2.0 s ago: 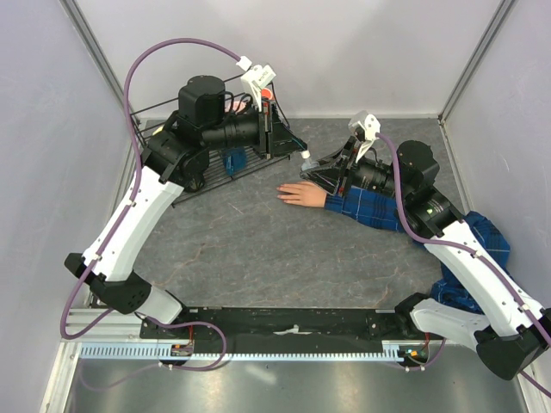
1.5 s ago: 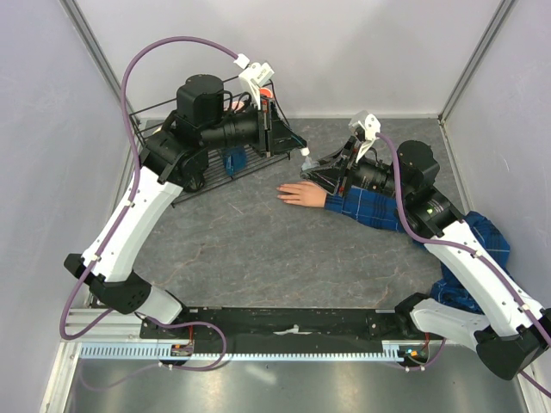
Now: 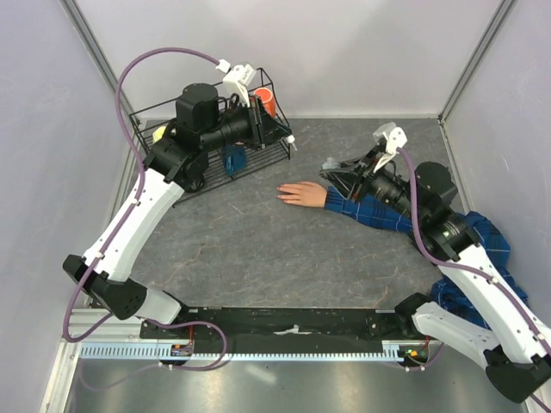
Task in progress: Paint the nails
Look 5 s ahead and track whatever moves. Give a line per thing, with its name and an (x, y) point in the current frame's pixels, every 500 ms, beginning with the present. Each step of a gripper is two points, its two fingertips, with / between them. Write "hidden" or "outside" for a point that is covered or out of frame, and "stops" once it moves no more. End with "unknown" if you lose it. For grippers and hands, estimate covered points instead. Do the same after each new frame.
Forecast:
nail polish brush with white cap: (291, 139) (281, 164) (282, 169) (275, 188) (271, 187) (270, 185) (270, 184) (271, 186) stops
clear nail polish bottle: (331, 166) (362, 163) (361, 163) (357, 166) (356, 167) (355, 167) stops
robot's left gripper: (287, 130)/(290, 130) (277, 158)/(279, 157) (279, 163)/(280, 163) (271, 185)/(273, 184) (267, 183)/(268, 182) (267, 179)/(269, 179) (265, 178)/(267, 178) (266, 182)/(268, 181) stops
robot's right gripper: (324, 170)/(328, 166) (356, 165)/(362, 163) (354, 165)/(360, 163) (351, 169)/(357, 167) (349, 169)/(355, 167) (349, 169)/(355, 167) stops

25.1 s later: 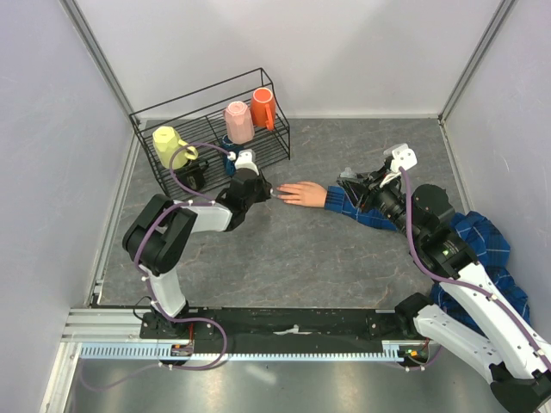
nail polish brush with white cap: (272, 191) (277, 173) (290, 173) (295, 188) (297, 192) (299, 195) (301, 196) (303, 197) stops
clear nail polish bottle: (348, 175) (344, 179) (325, 195) (308, 210) (309, 211) (309, 211) stops
robot's left gripper: (267, 185)/(269, 185) (271, 149)/(273, 149) (287, 169)/(288, 170) (291, 177)/(293, 179) (294, 181)/(295, 183) (298, 185)/(299, 187) (299, 187)/(301, 188) (301, 187)/(302, 189) stops
robot's right gripper: (341, 178)/(347, 175) (342, 178)/(348, 175) (314, 201)/(317, 196) (302, 217)/(305, 211) (303, 215)/(306, 209) stops

